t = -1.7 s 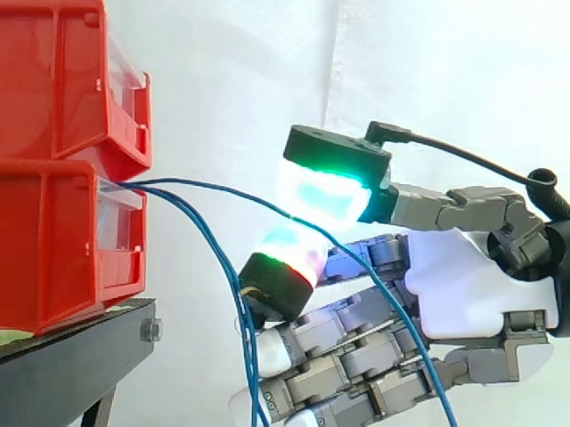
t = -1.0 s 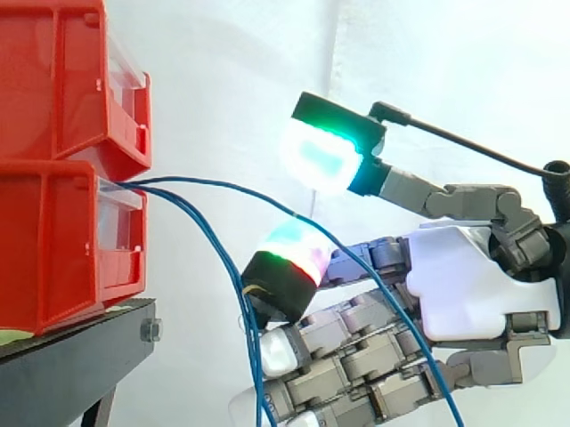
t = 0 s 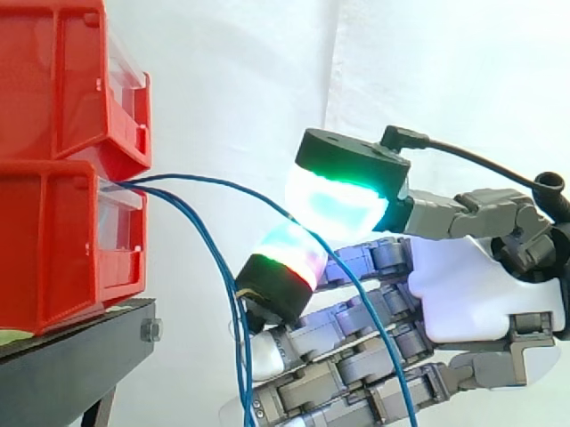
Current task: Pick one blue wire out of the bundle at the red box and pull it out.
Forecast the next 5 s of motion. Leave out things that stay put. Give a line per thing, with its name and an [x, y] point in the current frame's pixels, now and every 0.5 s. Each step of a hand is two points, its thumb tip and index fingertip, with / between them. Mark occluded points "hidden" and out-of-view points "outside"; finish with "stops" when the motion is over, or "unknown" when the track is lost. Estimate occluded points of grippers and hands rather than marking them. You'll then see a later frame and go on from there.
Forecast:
blue wire: [308, 231] [311, 230] [315, 228] [317, 227] [317, 227] [313, 227] [308, 225] [308, 224] [301, 238] [297, 243] [279, 255]
five-fingered robot hand: [312, 224]/[298, 227] [309, 220]/[297, 224] [307, 216]/[295, 221] [309, 202]/[295, 219] [322, 205]/[297, 220] [321, 222]/[302, 220] [315, 223]/[301, 222] [311, 221]/[297, 220] [297, 230]/[285, 229] [298, 211]/[283, 236] [317, 210]/[274, 252]

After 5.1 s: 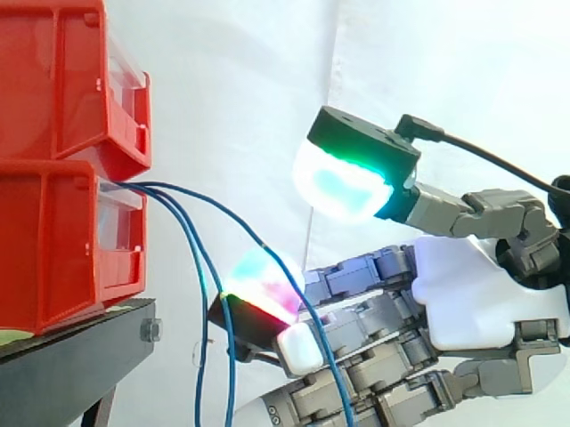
blue wire: [275, 257] [292, 233] [294, 228] [293, 233] [294, 236] [294, 239] [328, 216] [381, 184] [391, 176] stops
five-fingered robot hand: [321, 210]/[272, 255] [321, 243]/[293, 238] [316, 248]/[295, 235] [312, 244]/[291, 237] [312, 246]/[293, 240] [312, 248]/[295, 244] [339, 218]/[323, 215] [384, 182]/[370, 180] [394, 174]/[381, 174] stops

